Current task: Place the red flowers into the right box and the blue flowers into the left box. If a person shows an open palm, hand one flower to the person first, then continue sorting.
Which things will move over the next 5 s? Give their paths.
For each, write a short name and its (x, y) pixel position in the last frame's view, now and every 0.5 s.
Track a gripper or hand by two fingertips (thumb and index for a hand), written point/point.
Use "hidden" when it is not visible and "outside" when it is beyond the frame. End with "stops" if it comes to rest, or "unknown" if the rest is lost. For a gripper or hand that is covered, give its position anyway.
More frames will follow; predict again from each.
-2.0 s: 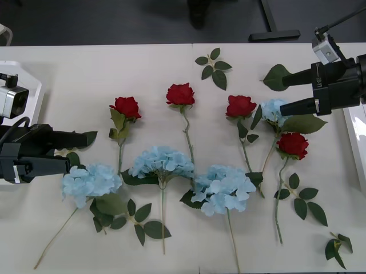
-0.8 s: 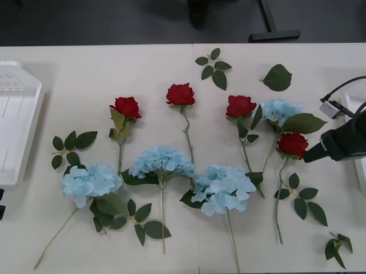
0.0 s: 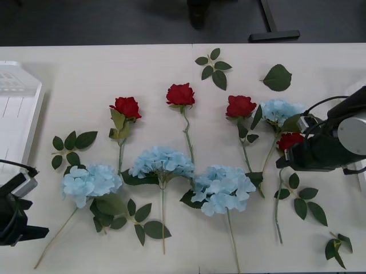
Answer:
red rose: (288, 171) (289, 170) (290, 168) (294, 165) (313, 155) (344, 115) (365, 87) hidden hidden hidden hidden
blue hydrangea: (85, 201) (85, 201) (85, 201) (85, 199) (89, 192) (40, 140) (3, 104) (4, 108) (4, 111) stops
blue hydrangea: (284, 128) (280, 127) (277, 126) (275, 125) (279, 123) (285, 122) (289, 122) stops
green leaf sprig: (302, 199) (311, 198) (319, 197) (326, 195) (327, 191) stops
robot's left gripper: (45, 231)/(31, 207) (71, 229)/(56, 203) (89, 226)/(72, 203) (84, 218)/(80, 212) (83, 207)/(83, 207) (18, 154)/(18, 153) outside outside outside (42, 101)/(11, 105) (101, 129)/(72, 126)
robot's right gripper: (279, 165)/(309, 166) (273, 168)/(301, 169) (275, 170)/(293, 170) (283, 169)/(283, 169) (298, 162)/(299, 162) outside outside outside outside (310, 121)/(333, 113) (272, 131)/(295, 127)

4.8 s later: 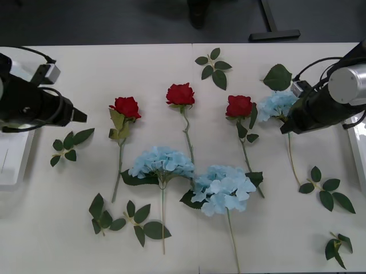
red rose: (122, 135) (122, 135) (122, 135) (122, 138) (121, 137) (113, 122) (105, 106) (115, 91) (153, 77) (191, 63) (217, 53)
blue hydrangea: (289, 122) (289, 122) (289, 122) (281, 103) (271, 84) (251, 67) (232, 49) (230, 50) (254, 77) (277, 105) (292, 121)
robot's left gripper: (82, 117)/(52, 116) (127, 129)/(100, 126) (141, 133)/(115, 130) (134, 131)/(118, 128) (127, 130)/(127, 130) (126, 128)/(126, 128) (118, 109)/(118, 109) (100, 82)/(99, 82) (124, 55)/(124, 55) (192, 65)/(191, 65) (235, 36)/(235, 36)
robot's right gripper: (284, 130)/(307, 125) (268, 132)/(291, 128) (280, 133)/(290, 131) (288, 132)/(288, 132) (266, 95)/(266, 95) (230, 71)/(230, 71) (217, 65)/(217, 65) (216, 65)/(216, 64) (248, 91)/(248, 91) (289, 123)/(289, 123) (288, 136)/(298, 133)

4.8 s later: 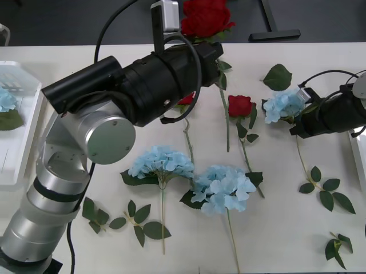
red rose: (214, 54) (223, 51) (231, 49) (240, 46) (240, 47) (238, 47) (257, 46) (301, 45) hidden hidden hidden
robot's left gripper: (220, 45)/(220, 45) (245, 31)/(245, 31) (246, 30)/(246, 30) (246, 30)/(246, 30) (246, 31)/(246, 31) (257, 29)/(235, 32) (266, 28)/(228, 33) (226, 47)/(191, 46) (113, 50)/(94, 62) (46, 81)/(35, 86) (27, 102)/(11, 97)
robot's right gripper: (291, 132)/(294, 131) (293, 129)/(305, 122) (287, 108)/(283, 100) (255, 114)/(250, 102) (243, 118)/(243, 117) (244, 118)/(244, 118) (247, 116)/(247, 116) (320, 105)/(320, 105) outside outside outside

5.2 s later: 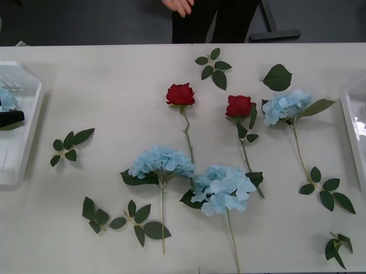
blue hydrangea: (293, 122) (293, 122) (293, 122) (293, 122) (293, 122) (293, 122) (301, 100) (305, 36) hidden hidden hidden
human hand: (170, 8)/(184, 16) (157, 42)/(179, 57) (144, 76)/(173, 98) (134, 96)/(168, 122) (132, 97)/(165, 122) (132, 98)/(163, 122) (135, 99)/(164, 120) (193, 67)/(207, 78) (244, 11)/(239, 23) (237, 0)/(232, 7) (220, 0)/(218, 9)
robot's left gripper: (22, 115)/(2, 103) (23, 118)/(3, 105) (29, 120)/(10, 107) stops
robot's right gripper: outside (346, 127)/outside (299, 132)/(323, 129) (284, 132)/(308, 129) (283, 133)/(307, 130) (288, 135)/(298, 134) (295, 132)/(295, 132) (299, 54)/(299, 54) outside outside outside

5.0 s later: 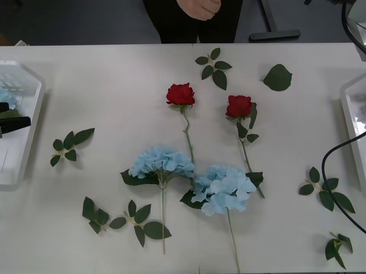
blue hydrangea: hidden (165, 3) hidden hidden (175, 5) (163, 4) (170, 6) (163, 6) (154, 6) (166, 6) hidden
human hand: (220, 0)/(218, 9) (172, 31)/(168, 37) (178, 15)/(174, 21) (181, 6)/(177, 11) outside outside outside outside outside outside outside
robot's left gripper: (29, 120)/(10, 107) (29, 120)/(10, 107) (29, 120)/(10, 107) (29, 120)/(10, 107) (31, 128)/(14, 116) (57, 138)/(44, 134) (107, 155)/(83, 154) (152, 184)/(123, 180) (175, 193)/(144, 191) (178, 182)/(149, 179) (172, 181)/(158, 179)
robot's right gripper: outside outside (228, 78)/(245, 77) (241, 125)/(263, 118) (237, 130)/(261, 124) (233, 131)/(256, 125) (239, 129)/(251, 126) (245, 127)/(246, 126) (245, 125)/(246, 125) (233, 125)/(256, 121) (238, 124)/(257, 121)

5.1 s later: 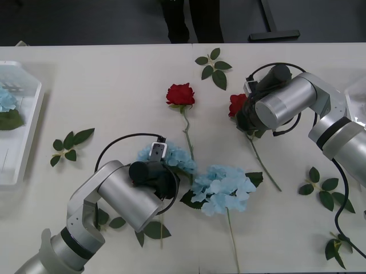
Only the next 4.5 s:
red rose: (250, 131) (255, 131) (307, 118) hidden hidden hidden (361, 113) stops
blue hydrangea: (163, 177) (157, 167) (101, 127) (9, 103) hidden hidden hidden hidden hidden hidden
robot's left gripper: (169, 181)/(160, 179) (161, 169)/(160, 169) (99, 133)/(99, 133) outside outside outside outside (35, 116)/outside (108, 108)/(76, 115) (172, 114)/(142, 117)
robot's right gripper: (240, 124)/(255, 121) (248, 123)/(249, 123) (308, 107)/(309, 107) outside outside outside (347, 104)/outside (344, 99)/outside (279, 117)/(299, 114) (266, 160)/(291, 153)

